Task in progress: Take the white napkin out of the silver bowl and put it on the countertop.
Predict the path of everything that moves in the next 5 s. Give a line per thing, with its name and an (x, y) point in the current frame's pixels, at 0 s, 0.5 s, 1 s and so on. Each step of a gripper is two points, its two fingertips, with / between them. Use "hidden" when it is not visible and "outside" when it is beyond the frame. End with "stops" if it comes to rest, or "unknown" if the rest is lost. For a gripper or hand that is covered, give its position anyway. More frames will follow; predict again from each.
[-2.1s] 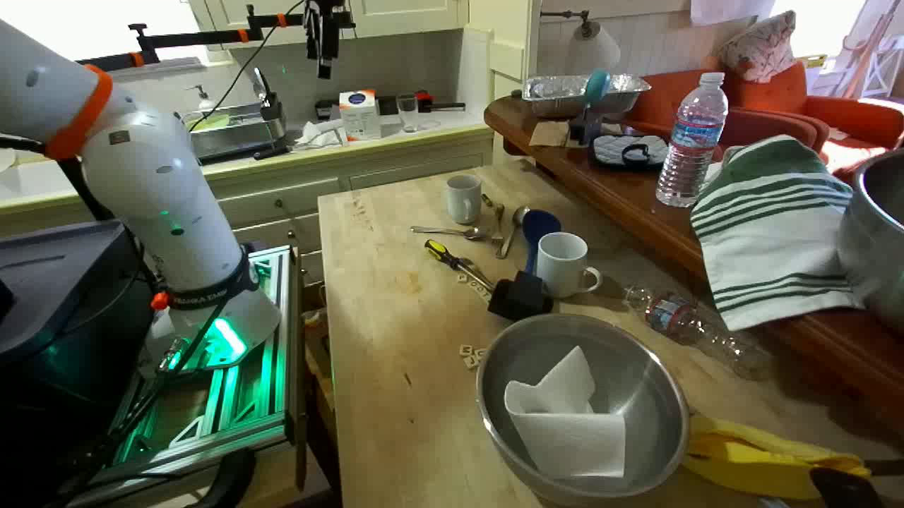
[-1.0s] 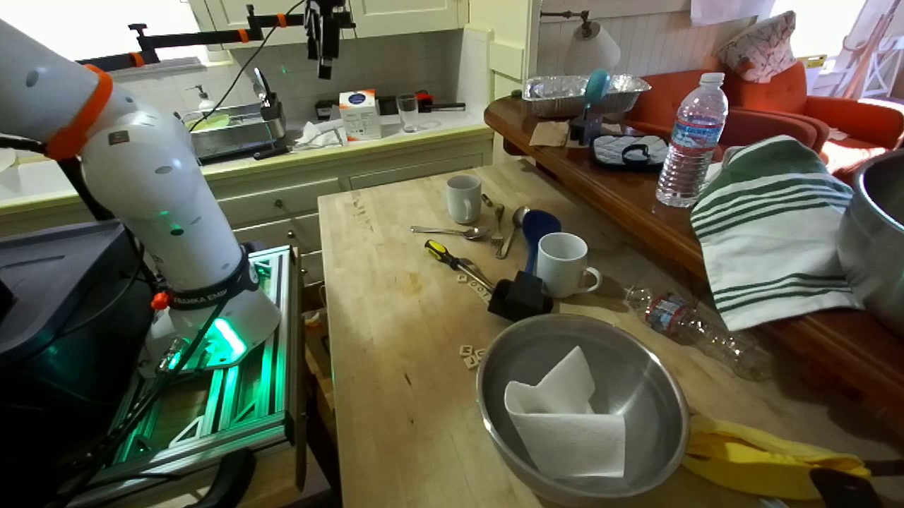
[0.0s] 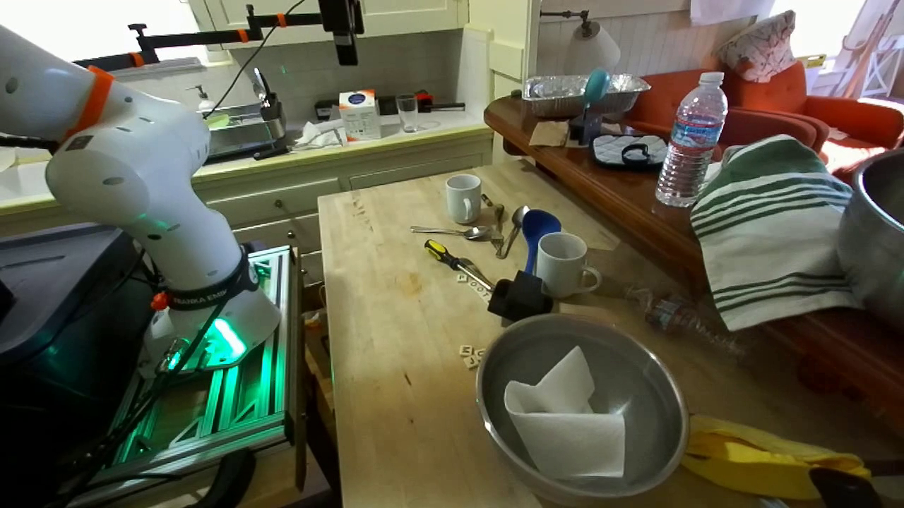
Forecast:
white paper napkin: (566, 422) (566, 422) (566, 422) (566, 422) (566, 422) (566, 422) (566, 422) (566, 422) (566, 410) (578, 334) (589, 258)
gripper: (351, 67)/(358, 38) (432, 120)/(441, 87) (448, 128)/(456, 94) (521, 238)/(523, 192) (507, 356)/(513, 293) (513, 365)/(518, 301) (537, 404)/(526, 341) (545, 409)/(529, 359) (537, 405)/(531, 390) (553, 382)/(552, 381) (585, 252)/(584, 251)

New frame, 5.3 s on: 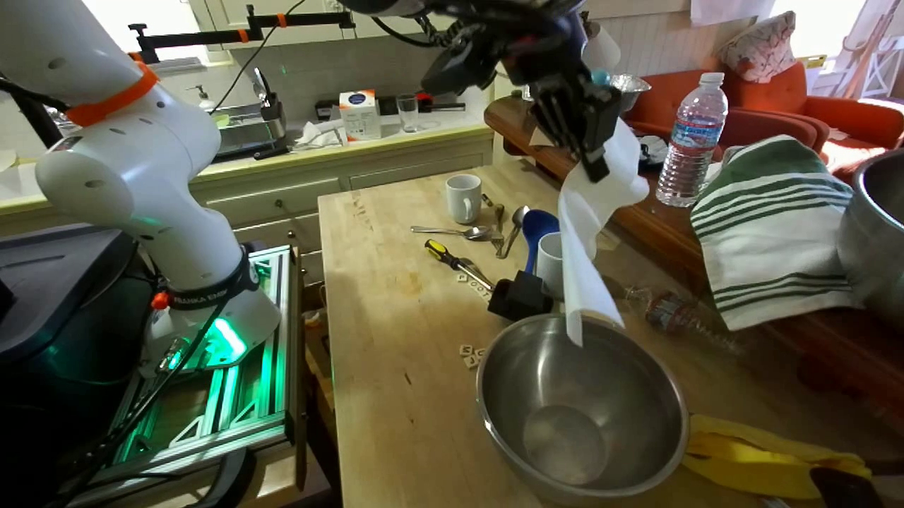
white paper napkin: (595, 217) (597, 183) (592, 149) (572, 117) (622, 94) (652, 89) (668, 91) (675, 106) (681, 116) (668, 120) (644, 124)
gripper: (599, 178)/(599, 178) (608, 134)/(607, 134) (582, 112)/(581, 112) (560, 69)/(560, 69) (600, 45)/(599, 45) (609, 40)/(608, 41) (644, 38)/(644, 39) (647, 58)/(646, 59) (661, 72)/(660, 72) (656, 78)/(651, 84) (666, 72)/(637, 101)

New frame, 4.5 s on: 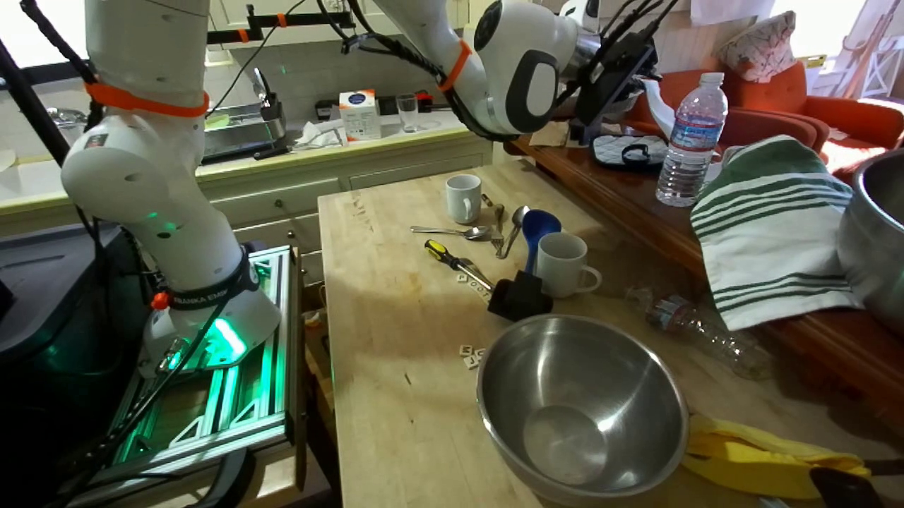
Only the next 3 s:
white paper napkin: (667, 120) (643, 125) (630, 138) (623, 150) stops
gripper: (657, 77)/(650, 85) (666, 72)/(635, 102) (663, 78)/(617, 108) (648, 84)/(599, 107) (600, 90)/(553, 101) (535, 127)/(494, 122) (494, 153)/(460, 140)

